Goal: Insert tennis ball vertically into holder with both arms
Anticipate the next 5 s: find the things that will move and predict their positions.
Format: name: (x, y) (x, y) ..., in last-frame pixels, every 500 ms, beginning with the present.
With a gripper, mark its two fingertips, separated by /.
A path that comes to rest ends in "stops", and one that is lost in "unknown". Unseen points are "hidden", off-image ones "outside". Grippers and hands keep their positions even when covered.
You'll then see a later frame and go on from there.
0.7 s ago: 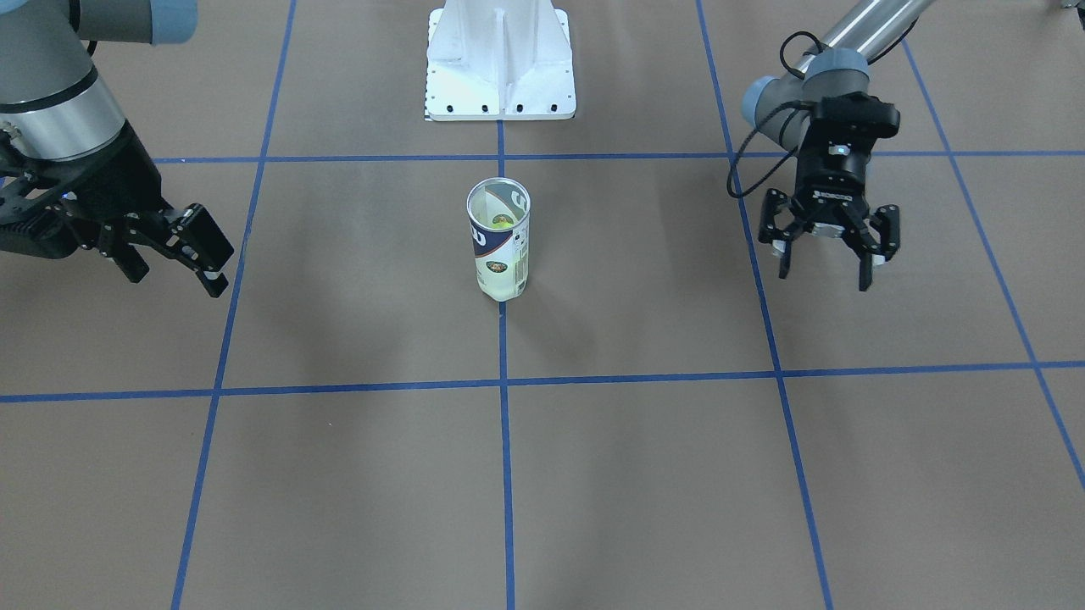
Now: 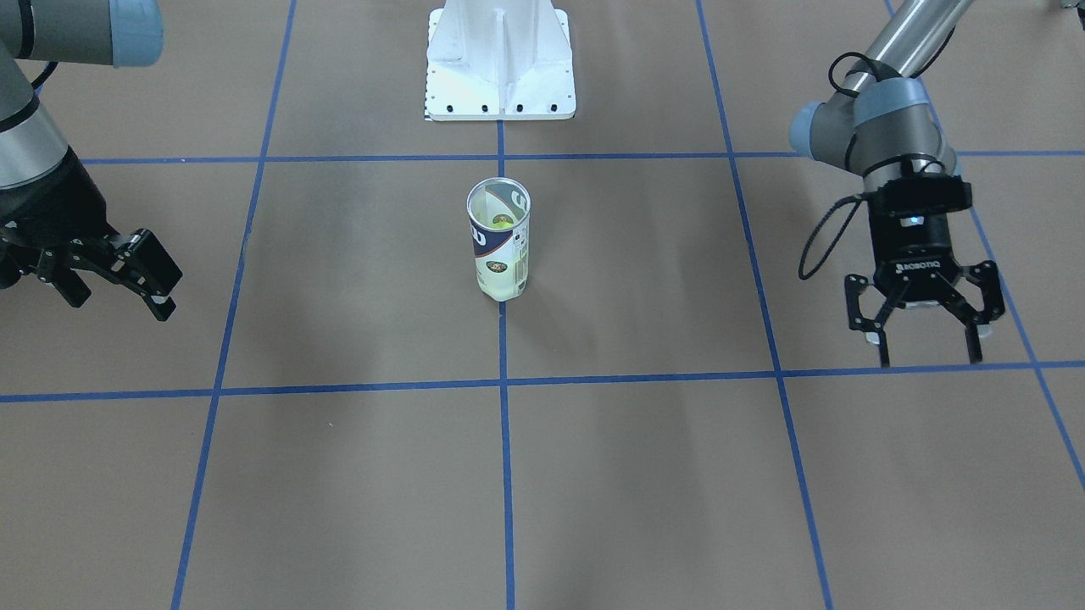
robot's left gripper: (976, 363)/(891, 367) (1047, 404)/(958, 401) outside/(1002, 354) outside/(1058, 293) outside/(1083, 247) outside outside outside stops
robot's right gripper: (167, 315)/(87, 304) (161, 319)/(80, 308) (125, 332)/(40, 322) (53, 340)/outside outside outside outside outside outside outside outside

